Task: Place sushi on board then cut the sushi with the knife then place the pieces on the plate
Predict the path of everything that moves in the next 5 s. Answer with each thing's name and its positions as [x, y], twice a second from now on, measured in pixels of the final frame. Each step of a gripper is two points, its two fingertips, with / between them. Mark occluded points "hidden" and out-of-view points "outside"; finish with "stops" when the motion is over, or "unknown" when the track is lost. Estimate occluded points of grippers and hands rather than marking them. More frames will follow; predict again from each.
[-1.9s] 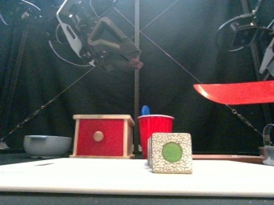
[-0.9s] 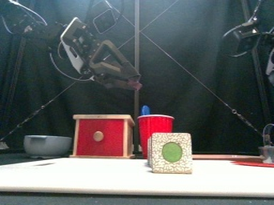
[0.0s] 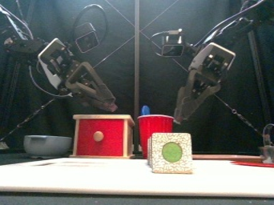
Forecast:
sushi piece with red centre: hidden hidden hidden [155, 151] [170, 138] [194, 128] [197, 147] [197, 151] stops
left gripper: [116, 108]/[113, 110] [113, 110]/[111, 112] [113, 111]/[111, 113] [112, 112]/[110, 114] [111, 113]/[109, 115] [111, 114]/[109, 116] stops
right gripper: [178, 122]/[175, 121] [164, 130]/[162, 128] [163, 140]/[160, 138] [161, 148]/[158, 147] [173, 138]/[171, 136] [195, 128]/[193, 127] [198, 143]/[196, 142] [189, 128]/[187, 126] [170, 124]/[167, 122] [158, 131]/[155, 129] [162, 144]/[159, 142]

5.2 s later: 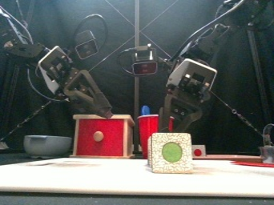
sushi piece with green centre: [161, 152] [183, 144] [205, 136] [210, 139] [212, 145] [213, 151] stops
sushi piece with red centre: [166, 152] [166, 152] [166, 152] [166, 152] [166, 152] [166, 152] [166, 152] [166, 152] [176, 139] [191, 138] [211, 144]
left gripper: [111, 116]/[109, 117] [111, 117]/[109, 118] [110, 118]/[109, 119] [110, 119]/[108, 120] [109, 120]/[108, 121] [109, 121]/[108, 122] [110, 121]/[109, 122] [110, 121]/[109, 122] [110, 121]/[109, 122] [110, 122]/[108, 123] [109, 124]/[108, 125]
right gripper: [164, 149]/[161, 148] [185, 143]/[182, 142] [206, 137]/[204, 136] [206, 130]/[204, 128] [200, 122]/[198, 121] [193, 116]/[191, 115] [175, 125]/[172, 122] [166, 135]/[161, 133] [177, 135]/[173, 133] [191, 137]/[188, 135] [208, 140]/[205, 139]

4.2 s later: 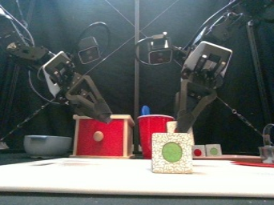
sushi piece with red centre: [180, 134] [199, 140] [219, 147] [234, 151] stops
sushi piece with green centre: [172, 153] [172, 153] [172, 153] [172, 153] [172, 153] [172, 153] [180, 143] [193, 129] [209, 122] [224, 134] [230, 144]
left gripper: [110, 121]/[109, 122] [109, 123]/[108, 124] [109, 124]/[108, 125] [109, 125]/[108, 126] [110, 124]/[109, 125] [110, 124]/[109, 125] [110, 125]/[109, 126] [110, 125]/[108, 126] stops
right gripper: [182, 135]/[178, 134] [199, 138]/[195, 137] [216, 141]/[212, 140] [223, 138]/[220, 136] [195, 113]/[191, 111] [173, 122]/[168, 119] [177, 129]/[172, 127] [194, 123]/[190, 122] [211, 123]/[209, 121] [226, 135]/[224, 134] [234, 145]/[231, 144]

